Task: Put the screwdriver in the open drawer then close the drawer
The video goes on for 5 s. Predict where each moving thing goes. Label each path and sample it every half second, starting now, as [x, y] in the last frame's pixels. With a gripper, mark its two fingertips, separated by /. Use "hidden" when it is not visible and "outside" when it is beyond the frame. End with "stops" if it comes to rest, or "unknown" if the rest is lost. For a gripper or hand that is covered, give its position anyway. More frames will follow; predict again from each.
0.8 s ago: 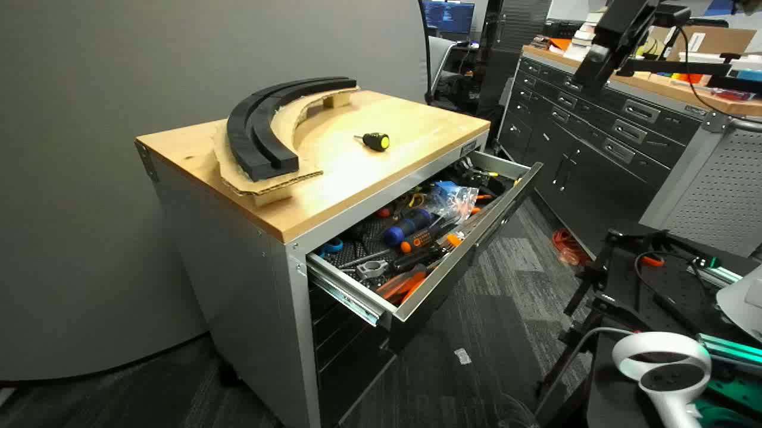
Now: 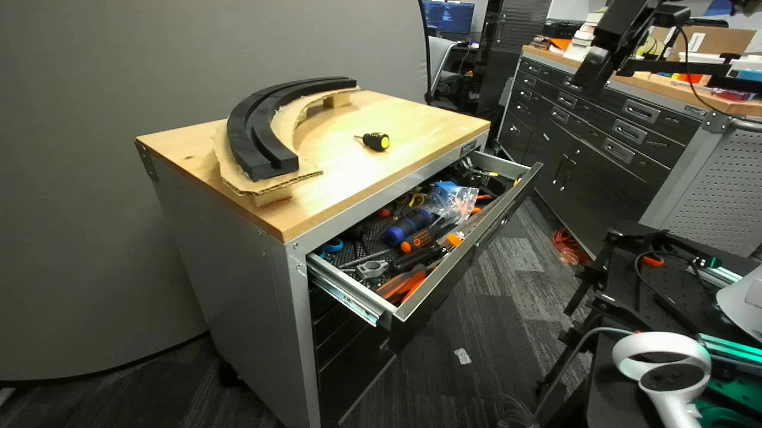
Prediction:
gripper: [585, 95]/[578, 87] [567, 87]/[554, 78] [470, 90]/[440, 90] [412, 85]/[378, 94] [385, 111]/[351, 120] [390, 110]/[357, 120] [394, 115]/[360, 126] [392, 115]/[358, 125] [392, 124]/[359, 135] [383, 130]/[361, 138] [386, 143]/[374, 147]

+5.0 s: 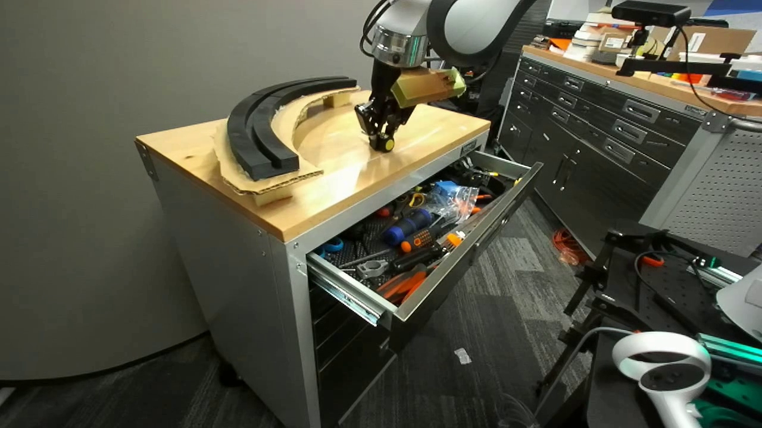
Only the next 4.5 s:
stubby black and yellow screwdriver: [380, 143] [414, 130] [455, 176] [459, 203] [462, 226] hidden hidden hidden hidden hidden
black metal tool drawer: [425, 238] [425, 238] [425, 238] [425, 238] [424, 237] [414, 232] [404, 227] [396, 223] [394, 220] [393, 217]
gripper: [386, 143]/[374, 147] [419, 130]/[408, 136] [457, 174]/[448, 182] [472, 188]/[451, 204] [520, 208]/[504, 232] [499, 238]/[494, 246] [461, 233]/[461, 234] [427, 209]/[427, 209] [412, 198]/[410, 199] [428, 162]/[408, 173]

